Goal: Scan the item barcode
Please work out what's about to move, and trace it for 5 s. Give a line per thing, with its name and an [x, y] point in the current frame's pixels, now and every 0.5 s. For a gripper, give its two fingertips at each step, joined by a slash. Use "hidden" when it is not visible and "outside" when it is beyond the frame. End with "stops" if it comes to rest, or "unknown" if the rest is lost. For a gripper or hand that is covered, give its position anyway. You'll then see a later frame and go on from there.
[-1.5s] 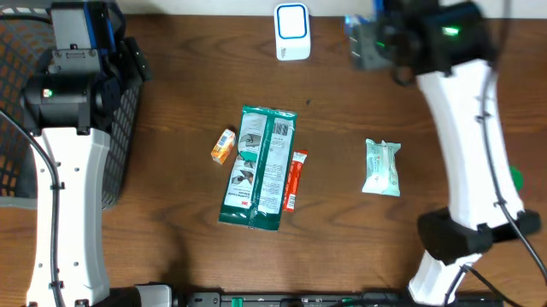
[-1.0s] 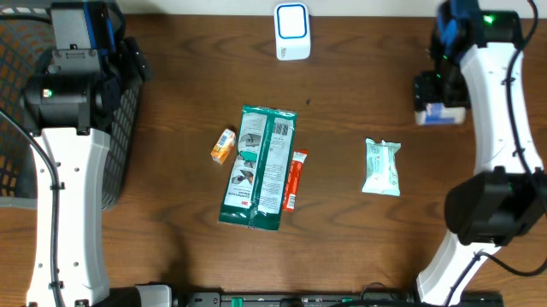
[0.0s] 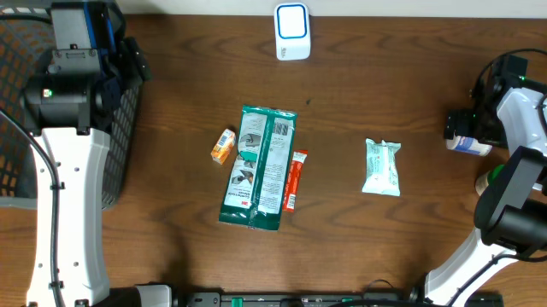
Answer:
mint green wipes packet: [381, 167] [381, 167] [381, 167] [381, 167] [377, 169] [371, 170] [364, 171] [366, 169] [363, 171] [359, 173] [353, 162]
robot's right gripper: [450, 137]/[492, 144] [459, 128]/[503, 135] [436, 98]/[476, 110] [389, 120]/[417, 129] [372, 156]/[394, 162] [360, 162]/[378, 176] [361, 150]/[390, 172] [370, 145]/[401, 163] [365, 147]/[383, 157] [367, 156]/[367, 156] [374, 136]/[374, 136]

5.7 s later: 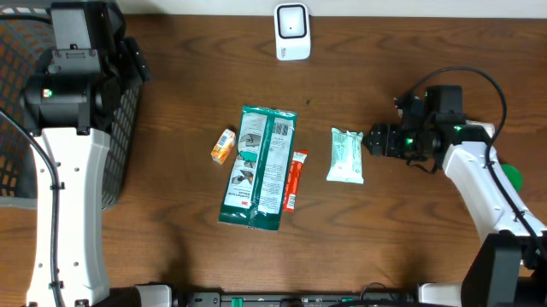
mint green wipes packet: [346, 156] [346, 156] [349, 154] [357, 141] [350, 143] [345, 144] [345, 144] [345, 144] [345, 145] [342, 145] [333, 141]
robot's left gripper: [79, 74]/[128, 58] [79, 74]/[127, 58] [79, 74]/[128, 58] [79, 74]/[128, 58] [79, 74]/[128, 58] [79, 74]/[128, 58] [79, 74]/[128, 58] [79, 74]/[128, 58] [79, 74]/[128, 58] [119, 72]/[155, 60] [250, 100]/[282, 101]
robot's right gripper: [364, 140]/[393, 145] [337, 147]/[361, 150] [348, 151]/[348, 151] [353, 133]/[353, 133] [341, 135]/[341, 135] [345, 138]/[345, 138] [346, 139]/[346, 138] [346, 139]/[346, 139] [346, 140]/[346, 140] [346, 140]/[346, 140] [333, 137]/[333, 137]

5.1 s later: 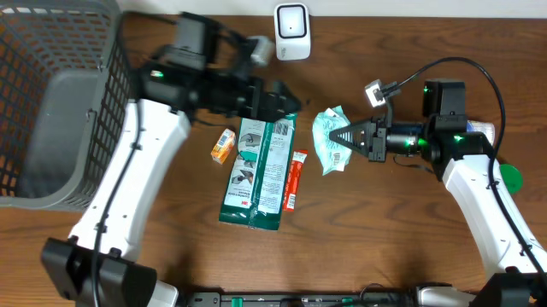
mint green wipes packet: [332, 141] [328, 140] [320, 135] [314, 128] [311, 124] stops
robot's left gripper: [271, 101]/[302, 106] [309, 100]/[339, 112] [313, 100]/[333, 107] [321, 101]/[324, 102] [311, 94]/[313, 94] [319, 100]/[320, 100] stops
robot's right gripper: [332, 134]/[332, 134] [327, 128]/[327, 127] [319, 122]/[319, 122] [317, 127]/[321, 117] [338, 126]/[338, 112] [324, 132]/[320, 120] [323, 125]/[319, 116] [318, 120]/[316, 114] [314, 120]/[312, 114] [317, 128]/[313, 118] [322, 130]/[317, 118]

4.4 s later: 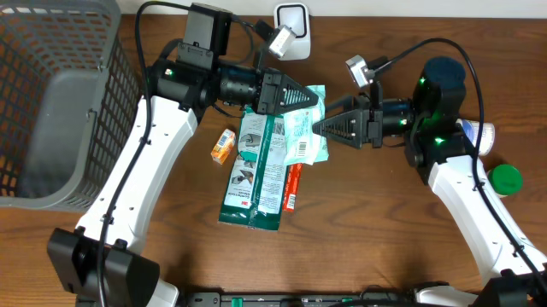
mint green wipes packet: [306, 125] [307, 126] [308, 127] [307, 123] [306, 109] [324, 87] [355, 49] [355, 26] [334, 20] [311, 14] [289, 9]
robot's left gripper: [316, 99]/[317, 99] [318, 101]/[320, 101] [318, 101]/[319, 102] [317, 100]/[319, 101] [272, 51]/[291, 57] [175, 49]/[195, 38] [183, 78]/[208, 70] [169, 87]/[200, 83] [165, 84]/[197, 80] [159, 84]/[192, 81] [159, 84]/[192, 81]
robot's right gripper: [314, 128]/[310, 120] [324, 128]/[320, 116] [314, 130]/[311, 121] [312, 121]/[312, 121] [311, 105]/[311, 105] [329, 98]/[329, 98] [362, 48]/[362, 48] [356, 20]/[356, 20] [322, 23]/[322, 23] [296, 7]/[296, 7] [284, 17]/[284, 17]

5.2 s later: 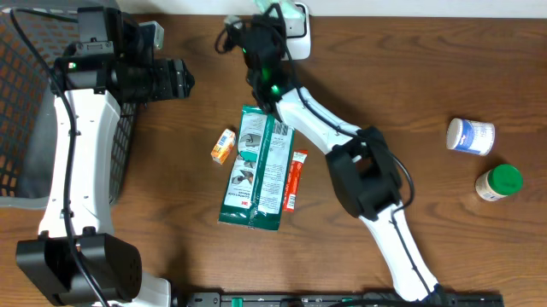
white tub with blue label: [470, 136] [470, 136] [470, 136] [470, 136] [470, 136] [470, 136] [470, 136] [470, 136] [470, 136] [470, 136] [474, 148]
mint green wipes packet: [280, 7] hidden [292, 13] [283, 17] [270, 18] [274, 16] [275, 13] [275, 11] hidden [456, 78] [464, 114]
robot's right gripper: [276, 5]/[276, 5] [292, 2]/[292, 2] [290, 15]/[290, 15] [272, 23]/[272, 23] [267, 24]/[267, 24] [273, 18]/[273, 18] [274, 16]/[274, 16] [278, 14]/[278, 14] outside [471, 75]/[471, 75] [475, 110]/[475, 110]

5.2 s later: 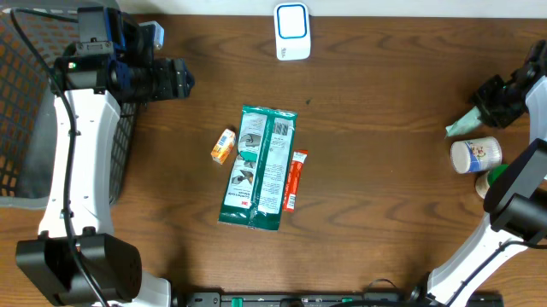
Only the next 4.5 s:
mint green wipes packet: [468, 122] [468, 133] stops
red stick sachet: [294, 181] [294, 181] [294, 181] [294, 181] [294, 181] [294, 181] [295, 181] [301, 181] [305, 181] [311, 180]
robot's left gripper: [159, 84]/[192, 81] [159, 84]/[192, 81] [159, 84]/[192, 81] [159, 84]/[192, 81] [159, 84]/[192, 81] [161, 99]/[194, 95] [167, 106]/[200, 102] [192, 107]/[225, 108] [206, 109]/[239, 112] [208, 109]/[240, 112]
robot's right gripper: [470, 102]/[478, 115] [460, 99]/[482, 131] [480, 97]/[506, 129] [415, 76]/[445, 93] [309, 119]/[346, 123] [284, 165]/[313, 166] [292, 172]/[306, 175] [303, 169]/[313, 171] [310, 166]/[319, 169] [316, 167]/[316, 167]

